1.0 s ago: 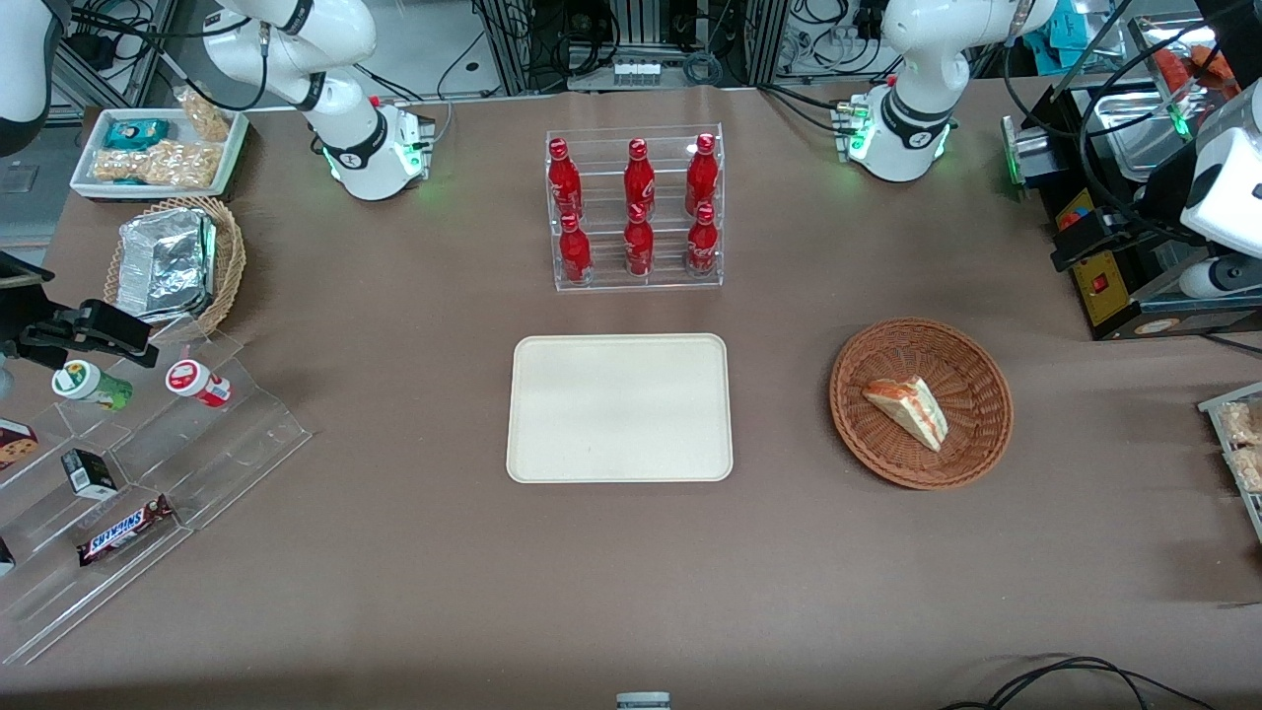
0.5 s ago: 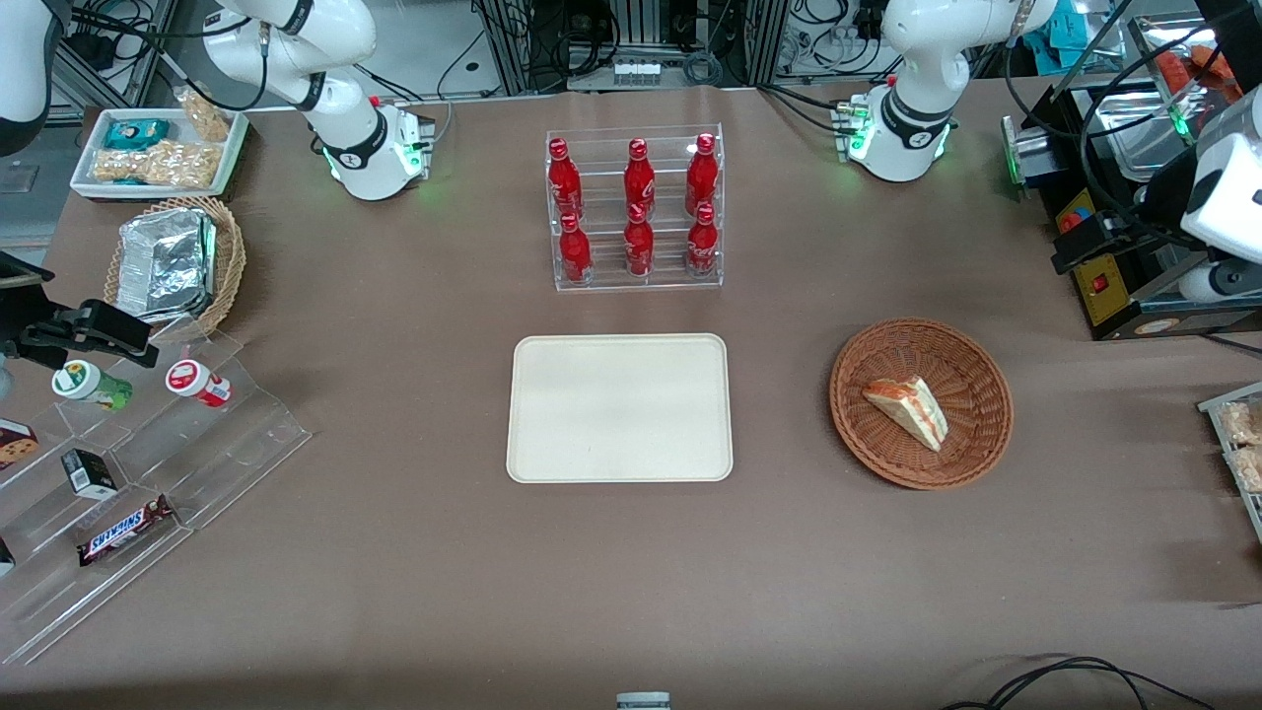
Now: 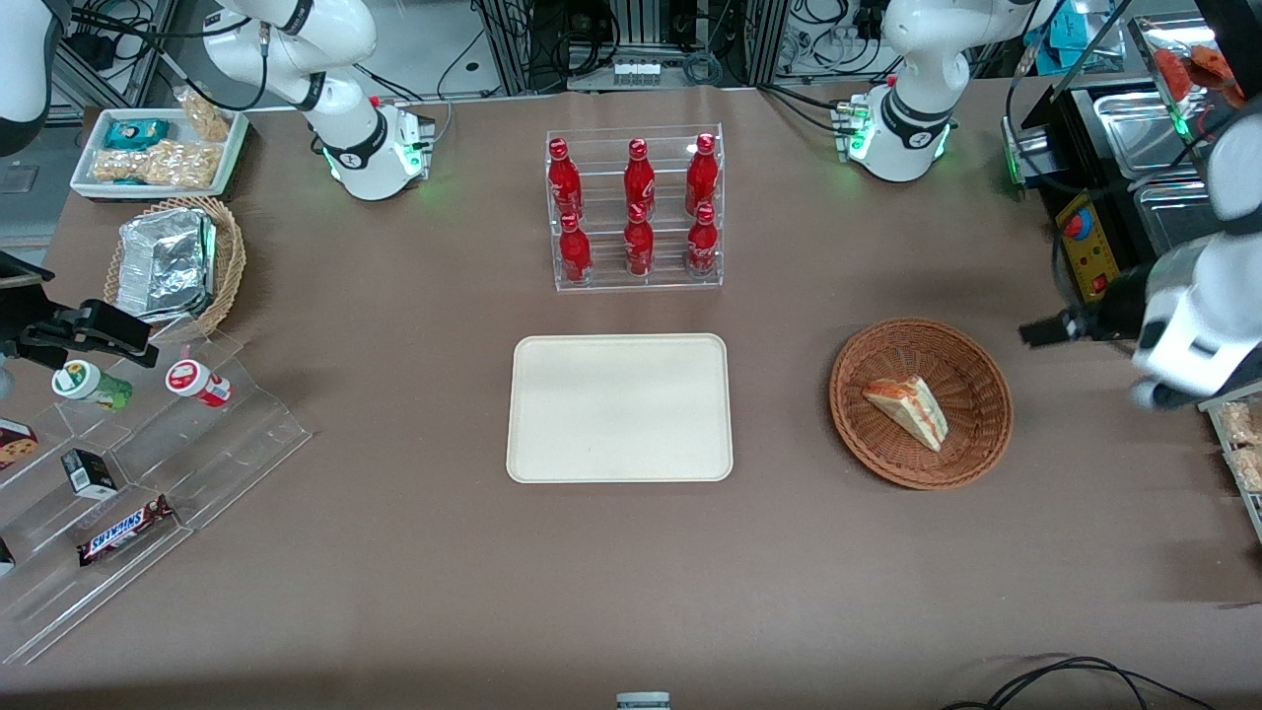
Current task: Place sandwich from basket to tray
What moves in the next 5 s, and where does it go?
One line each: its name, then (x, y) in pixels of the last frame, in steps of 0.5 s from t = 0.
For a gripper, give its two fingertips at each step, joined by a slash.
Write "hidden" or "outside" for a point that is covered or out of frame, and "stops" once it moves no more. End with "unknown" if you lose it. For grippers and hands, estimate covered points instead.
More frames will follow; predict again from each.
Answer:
wedge sandwich: (907, 410) (907, 410) (907, 410) (907, 410) (907, 410) (906, 414) (916, 418) (801, 413) (699, 425) (661, 422) (641, 414)
gripper: (1025, 335)/(1090, 311) (959, 410)/(997, 369) (923, 422)/(951, 381) (917, 421)/(945, 380) (899, 421)/(928, 382) (888, 411)/(903, 392) (907, 404)/(916, 396) (785, 378)/(794, 375) (676, 397)/(685, 396) (636, 393)/(644, 392) (625, 387)/(641, 386)

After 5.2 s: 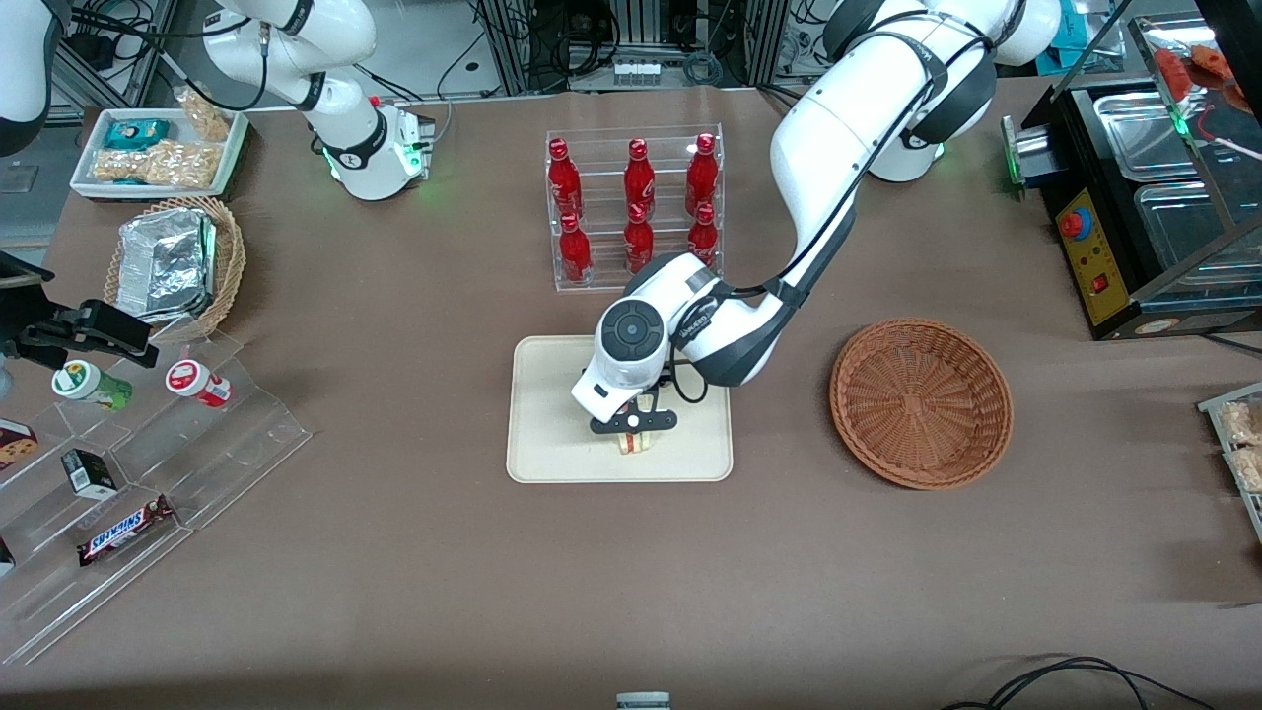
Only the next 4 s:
gripper: (613, 389)/(646, 387) (612, 389)/(667, 383) (732, 363)/(798, 351) (945, 322)/(1017, 304) (1034, 305)/(1109, 279) (1047, 245)/(1127, 218) (1065, 227)/(1147, 207) (1071, 216)/(1153, 195) (1076, 218)/(1159, 196)

